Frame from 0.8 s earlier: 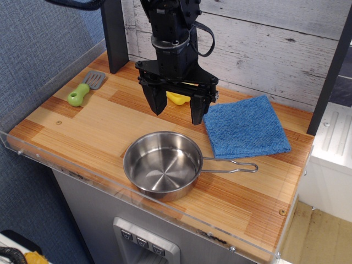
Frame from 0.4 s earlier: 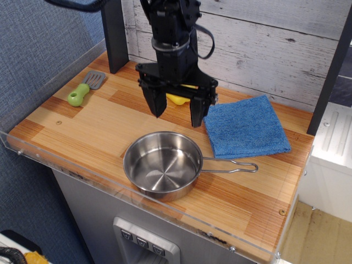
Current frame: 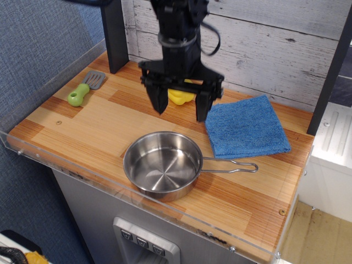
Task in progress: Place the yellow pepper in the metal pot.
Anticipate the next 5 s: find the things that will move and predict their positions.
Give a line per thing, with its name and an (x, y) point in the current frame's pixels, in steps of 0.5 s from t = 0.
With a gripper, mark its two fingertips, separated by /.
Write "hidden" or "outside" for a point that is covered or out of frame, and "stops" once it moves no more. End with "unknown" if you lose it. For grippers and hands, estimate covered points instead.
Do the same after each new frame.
yellow bell pepper: (175, 85) (175, 85) (175, 85) (175, 85) (175, 85) (176, 84) (177, 82) (178, 80) (178, 79) (179, 85) (175, 71)
black robot gripper: (161, 114)/(201, 122) (164, 97)/(205, 103) (158, 91)/(196, 95) (155, 89)/(193, 92) (163, 92)/(200, 95) (165, 94)/(201, 96) (164, 94)/(199, 95) (163, 96)/(197, 94) (164, 100)/(194, 99) (166, 108)/(195, 107) (161, 95)/(191, 96)

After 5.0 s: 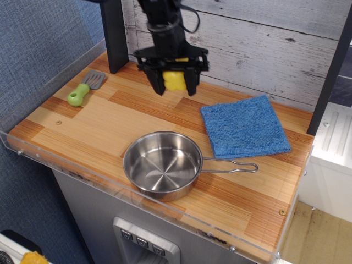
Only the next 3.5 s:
yellow bell pepper: (175, 71) (167, 85) (163, 109) (160, 136) (166, 145) (172, 149) (171, 162) (171, 169)
metal pot with wire handle: (164, 166) (164, 166) (164, 166) (164, 166) (168, 161) (172, 156) (173, 164) (174, 168)
black robot gripper: (161, 95)/(191, 96) (150, 109)/(182, 112) (146, 131)/(179, 138) (137, 162)/(170, 172) (142, 171)/(173, 180) (148, 173)/(179, 182) (137, 154)/(177, 163) (125, 129)/(168, 133)

